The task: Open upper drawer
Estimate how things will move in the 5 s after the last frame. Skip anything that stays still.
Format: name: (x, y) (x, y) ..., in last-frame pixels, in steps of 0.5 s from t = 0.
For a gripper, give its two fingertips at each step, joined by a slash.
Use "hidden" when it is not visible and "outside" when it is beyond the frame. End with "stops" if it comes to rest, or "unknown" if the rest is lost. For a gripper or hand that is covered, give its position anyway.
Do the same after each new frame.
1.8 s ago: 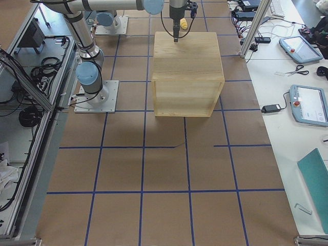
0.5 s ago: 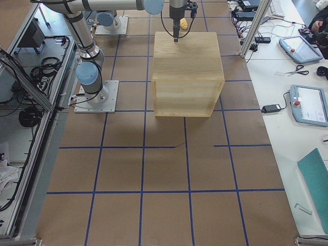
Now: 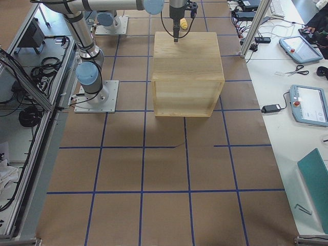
right gripper: outside outside outside (182, 13)/(182, 11) (183, 21)/(183, 19) (184, 30)/(184, 27) (185, 36)/(185, 34) (185, 40)/(185, 38) stops

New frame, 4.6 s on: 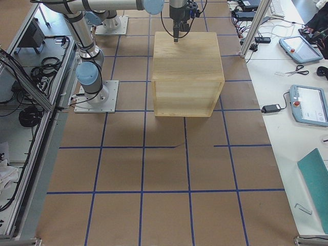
upper wooden drawer: hidden hidden hidden hidden (187, 50) (187, 48) (186, 44) (186, 41) (186, 39) stops
right gripper: (185, 43)/(185, 40) (185, 42)/(185, 40) (185, 42)/(185, 40) (185, 42)/(185, 40) (185, 39)/(185, 37) (185, 36)/(185, 34) (185, 33)/(185, 31) (185, 29)/(185, 27) (184, 28)/(184, 26) (184, 26)/(184, 24) (184, 23)/(184, 21)

